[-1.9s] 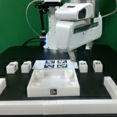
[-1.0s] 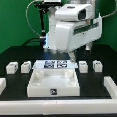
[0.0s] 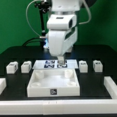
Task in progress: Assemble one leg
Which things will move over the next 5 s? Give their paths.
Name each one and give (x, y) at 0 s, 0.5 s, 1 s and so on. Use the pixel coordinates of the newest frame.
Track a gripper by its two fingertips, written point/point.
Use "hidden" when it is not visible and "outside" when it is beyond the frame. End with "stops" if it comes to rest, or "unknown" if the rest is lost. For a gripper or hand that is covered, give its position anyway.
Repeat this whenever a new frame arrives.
white square tabletop: (54, 82) (54, 82) (55, 84) (56, 85) (67, 87) (78, 88) (85, 90) stops
gripper: (63, 64)/(69, 58) (54, 78)/(53, 71) (53, 77)/(53, 73) (53, 75)/(52, 75) (69, 79)/(69, 79) (80, 80)/(79, 80) (80, 82)/(79, 78) (80, 84)/(78, 77) (83, 74)/(85, 68) (92, 62)/(105, 59) (93, 61)/(110, 60)

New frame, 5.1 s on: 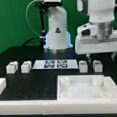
white table leg with tags: (98, 66) (98, 66) (98, 66) (98, 66) (98, 65) (96, 59) (95, 54) (93, 51) (97, 58) (101, 66) (105, 73)
gripper: (93, 63)/(110, 61) (91, 64)/(107, 63) (91, 64)/(107, 63) (93, 66)/(106, 66) (96, 66)/(103, 66) (93, 59)/(101, 59) (92, 53)/(100, 52) (89, 44)/(99, 43) (95, 43)/(106, 42) (97, 53)/(108, 52) (101, 68)/(112, 67)

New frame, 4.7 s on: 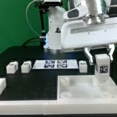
white table leg with tags: (102, 69) (106, 76) (107, 80) (106, 81) (105, 82) stops
gripper: (96, 62)/(107, 61) (102, 70)/(112, 68) (101, 75)/(112, 74) (101, 78)/(111, 76) (95, 78)/outside (91, 74)/(115, 71) (89, 74)/(114, 71) (89, 74)/(114, 71) (90, 74)/(114, 71) (91, 72)/(115, 68) (91, 72)/(115, 68)

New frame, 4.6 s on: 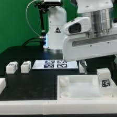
white table leg with tags: (105, 82) (105, 82) (105, 82) (105, 82) (106, 82) (106, 82) (106, 82) (107, 82) (108, 83) (110, 83) (107, 83)
gripper: (91, 72)/(115, 68) (91, 72)/(115, 68) (93, 75)/outside (95, 77)/outside (101, 75)/(112, 76) (104, 74)/(109, 77) (103, 76)/outside (92, 78)/outside (98, 77)/(116, 76) (103, 75)/(112, 78) (106, 75)/(106, 78)

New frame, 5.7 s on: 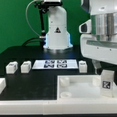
gripper: (102, 74)/outside (99, 78)/outside (106, 78)/(113, 81) (108, 79)/(111, 82) (102, 78)/outside (99, 80)/outside (103, 80)/outside (106, 79)/(114, 83) (110, 80)/(112, 83) (100, 80)/(116, 85) (97, 81)/outside

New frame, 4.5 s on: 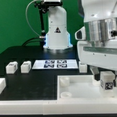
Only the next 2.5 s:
gripper: (100, 80)/(116, 85) (97, 81)/outside (103, 80)/(115, 81) (107, 79)/(113, 84) (111, 79)/(111, 84) (111, 77)/(111, 88)

